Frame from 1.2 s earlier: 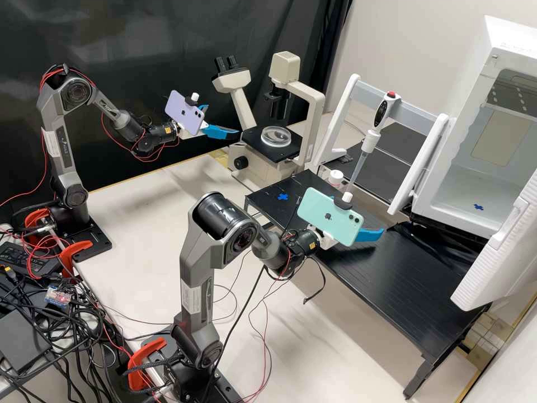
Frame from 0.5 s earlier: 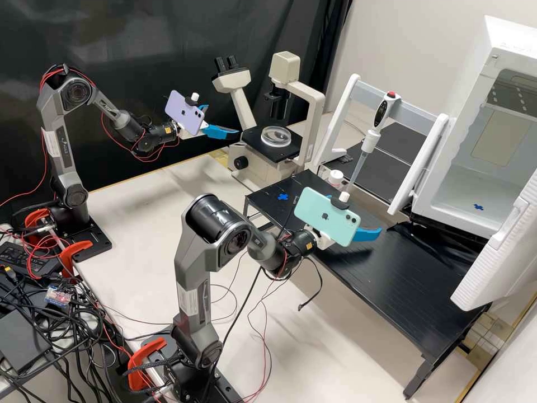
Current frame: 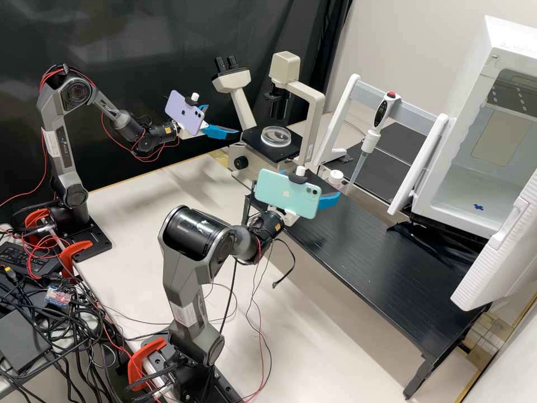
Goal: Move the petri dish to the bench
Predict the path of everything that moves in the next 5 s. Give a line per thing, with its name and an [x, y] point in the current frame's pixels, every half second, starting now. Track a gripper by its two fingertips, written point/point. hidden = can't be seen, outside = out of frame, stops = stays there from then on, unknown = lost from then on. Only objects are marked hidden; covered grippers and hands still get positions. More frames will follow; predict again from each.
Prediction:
robot's right gripper: [340, 196]/[290, 174] [304, 150]/[252, 140] [285, 137]/[237, 130] [288, 130]/[243, 118] [291, 143]/[248, 131] [283, 143]/[257, 135] [289, 149]/[246, 137] [292, 151]/[249, 137] [302, 153]/[260, 135] [297, 146]/[253, 131] [295, 135]/[251, 123]

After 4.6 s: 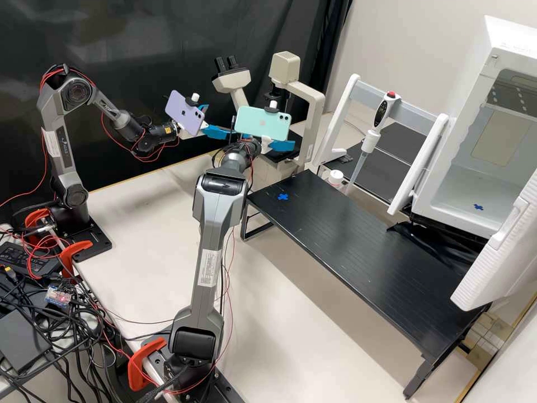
clear petri dish: [274, 134] [274, 134] [274, 134] [274, 134] [274, 134] [273, 135] [273, 135] hidden hidden [282, 183] [281, 188]
robot's right gripper: [295, 142]/[252, 128] [295, 139]/[251, 127] [287, 140]/[261, 132] [286, 142]/[260, 134] [286, 143]/[261, 135] [286, 147]/[260, 139] [285, 149]/[258, 140] [278, 155]/[249, 145] [289, 171]/[259, 160] [297, 191]/[266, 181] [295, 197]/[264, 188]

